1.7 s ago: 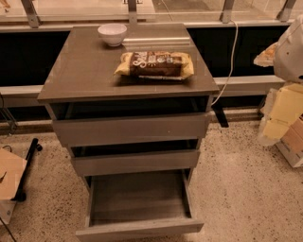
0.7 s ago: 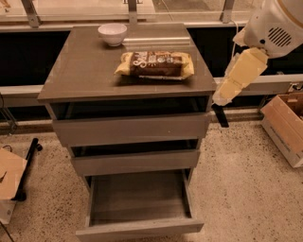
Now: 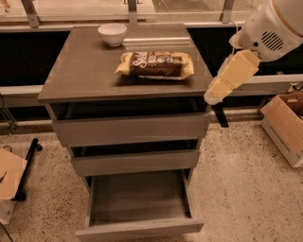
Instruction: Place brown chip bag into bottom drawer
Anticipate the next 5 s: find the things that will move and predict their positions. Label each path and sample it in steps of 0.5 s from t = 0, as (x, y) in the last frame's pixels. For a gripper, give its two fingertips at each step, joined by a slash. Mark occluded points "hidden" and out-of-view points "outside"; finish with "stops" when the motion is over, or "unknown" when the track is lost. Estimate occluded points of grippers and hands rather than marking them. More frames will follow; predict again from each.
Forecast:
brown chip bag: (154, 66) (154, 66) (154, 66) (154, 66) (154, 66) (154, 66) (154, 66) (154, 66) (152, 66) (149, 67) (145, 68)
robot gripper: (210, 102)/(206, 97) (194, 97)/(192, 92) (179, 93)/(177, 88) (164, 90)/(164, 86) (162, 82)/(163, 80) (163, 71)/(166, 72) (161, 68)/(164, 70) (158, 69)/(162, 72) (158, 70)/(161, 73) (159, 69)/(161, 72) (160, 67)/(161, 71)

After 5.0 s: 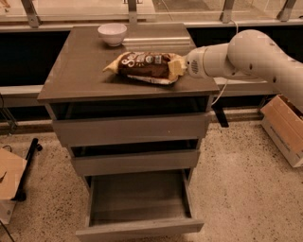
brown chip bag: (145, 68) (146, 72) (146, 75) (144, 76) (140, 76) (152, 86) (171, 104) (181, 125) (179, 150) (171, 162) (162, 174)
robot gripper: (160, 67)/(161, 71) (160, 70)/(162, 74) (161, 72)/(163, 76) (159, 73)/(160, 76) (154, 72)/(156, 76) (172, 80)/(174, 84) (194, 96)/(196, 100) (203, 115)/(205, 118) (194, 132)/(196, 136) (181, 146)/(183, 150) (168, 159)/(170, 163)

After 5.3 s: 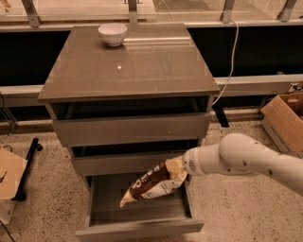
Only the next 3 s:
brown chip bag: (156, 182) (155, 186) (152, 188) (150, 196) (153, 209) (149, 210) (147, 211)
robot gripper: (160, 168)/(161, 172) (158, 175)/(160, 178) (154, 178)/(156, 181) (152, 186)/(154, 189) (155, 199)/(157, 203) (156, 205)/(158, 208) (156, 207)/(158, 211)

